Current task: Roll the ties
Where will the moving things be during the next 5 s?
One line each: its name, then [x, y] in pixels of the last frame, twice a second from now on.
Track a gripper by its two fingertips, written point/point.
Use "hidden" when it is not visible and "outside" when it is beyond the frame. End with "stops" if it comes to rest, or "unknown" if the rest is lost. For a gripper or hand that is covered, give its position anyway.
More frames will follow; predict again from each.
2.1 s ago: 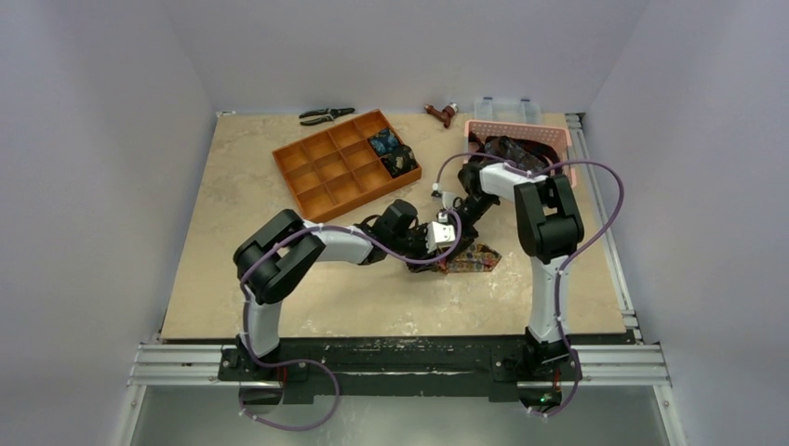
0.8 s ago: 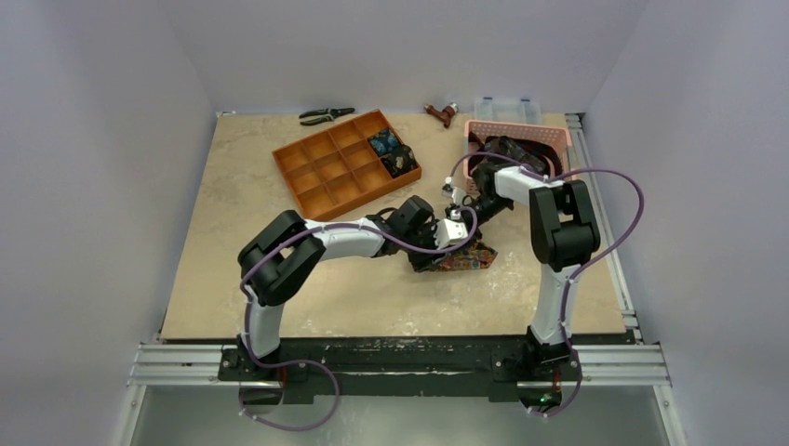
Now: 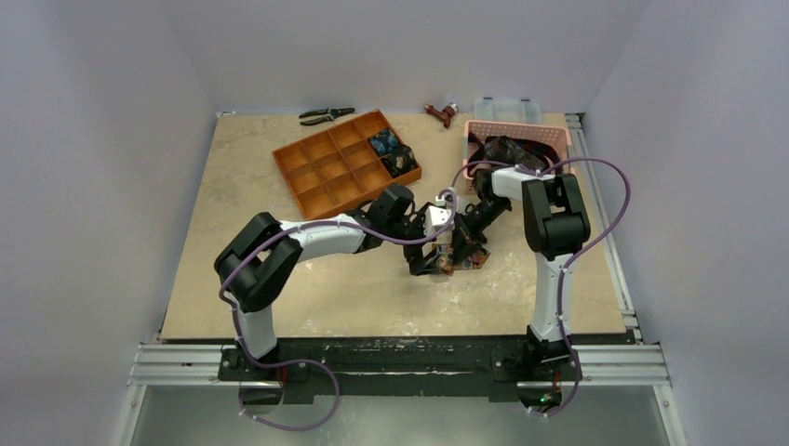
robot's left gripper: [436, 242]/[441, 272] [442, 251]/[443, 283] [445, 259]/[445, 281] [442, 261]/[443, 273] [441, 260]/[442, 272] [439, 250]/[442, 262] [431, 255]/[434, 267] [430, 254]/[433, 266] [430, 254]/[433, 265] [432, 251]/[438, 272] [436, 245]/[444, 266]
robot's right gripper: [453, 265]/[453, 265] [452, 269]/[452, 269] [449, 271]/[449, 271] [448, 267]/[450, 267] [452, 256]/[454, 256] [457, 260]/[459, 260] [456, 254]/[460, 254] [444, 247]/[453, 250] [437, 252]/[441, 253] [443, 253]/[443, 253] [451, 254]/[451, 254]

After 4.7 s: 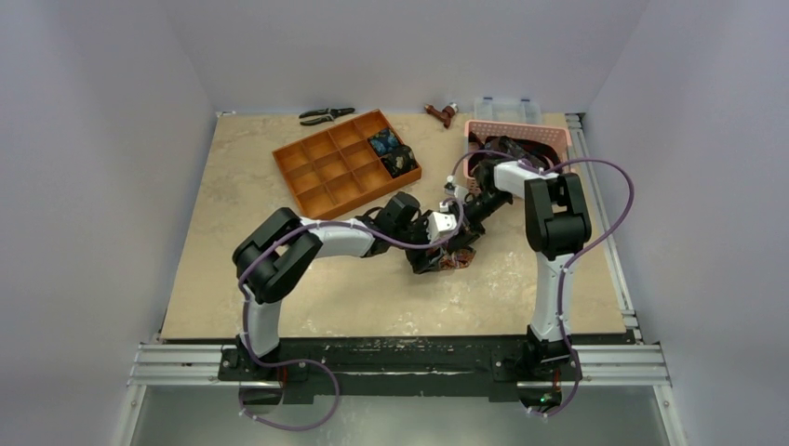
colorful patterned tie: [454, 259] [456, 255] [450, 255] [449, 255] [449, 255] [446, 256] [443, 257] [441, 257] [439, 257] [438, 256] [435, 251]
robot's left gripper: [434, 247]/[440, 268] [439, 246]/[447, 264] [439, 248]/[443, 258] [437, 248]/[439, 259] [436, 248]/[439, 259] [436, 248]/[439, 259] [436, 248]/[439, 259] [430, 243]/[437, 269] [434, 245]/[442, 275] [442, 253]/[444, 266] [419, 229]/[429, 260]
robot's right gripper: [448, 254]/[448, 254] [452, 254]/[452, 254] [450, 244]/[454, 244] [456, 247]/[469, 252] [454, 247]/[474, 252] [442, 242]/[459, 255] [440, 244]/[449, 249] [444, 248]/[444, 248] [442, 248]/[442, 248] [440, 250]/[440, 250] [438, 243]/[438, 243]

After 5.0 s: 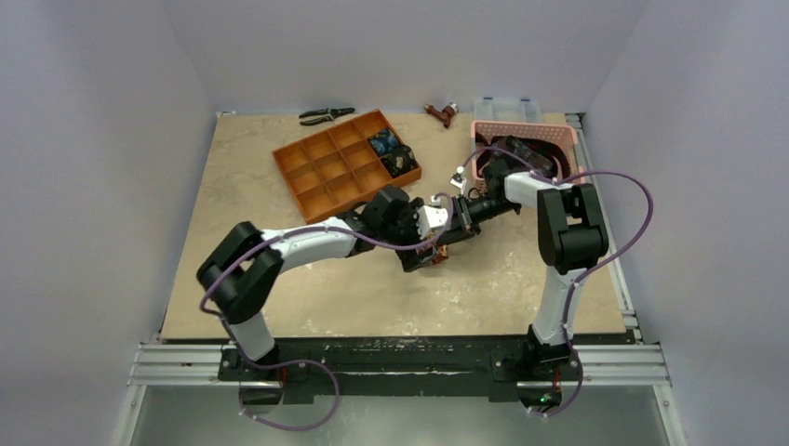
colorful patterned tie: [435, 254] [427, 210] [408, 137] [386, 128] [377, 125] [378, 127] [377, 131] [373, 145] [372, 180] stops
robot's left gripper: [421, 233]/[431, 264] [359, 153]/[385, 177] [323, 125]/[345, 130] [353, 126]/[364, 125] [372, 130]/[378, 130] [377, 129]/[378, 129] [373, 138]/[377, 138] [366, 146]/[371, 150] [369, 182]/[375, 188] [364, 176]/[370, 182] [372, 170]/[377, 179]
robot's right gripper: [439, 244]/[439, 244] [435, 205]/[435, 205] [419, 135]/[419, 135] [390, 124]/[390, 124] [387, 124]/[387, 124] [388, 126]/[388, 126] [389, 132]/[391, 129] [422, 121]/[434, 121] [431, 126]/[445, 123] [434, 132]/[450, 129] [435, 133]/[450, 131]

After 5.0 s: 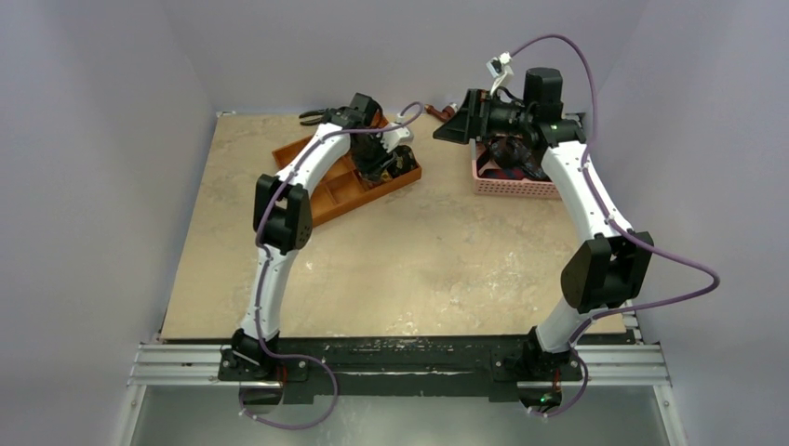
robot's left gripper: [372, 172]/[378, 180] [370, 180]/[374, 189] [368, 176]/[375, 188] [367, 170]/[376, 188] [367, 163]/[379, 185] [371, 154]/[380, 170] [369, 168]/[375, 177] [375, 166]/[380, 173] [378, 165]/[383, 175] [369, 131]/[384, 158] [313, 112]/[343, 131]
robot's right gripper: [435, 133]/[450, 131] [437, 132]/[452, 130] [437, 132]/[452, 131] [437, 131]/[452, 130] [436, 131]/[451, 132] [435, 132]/[451, 132] [435, 132]/[450, 132] [435, 132]/[450, 132] [434, 131]/[449, 132] [435, 124]/[452, 122] [450, 114]/[475, 103]

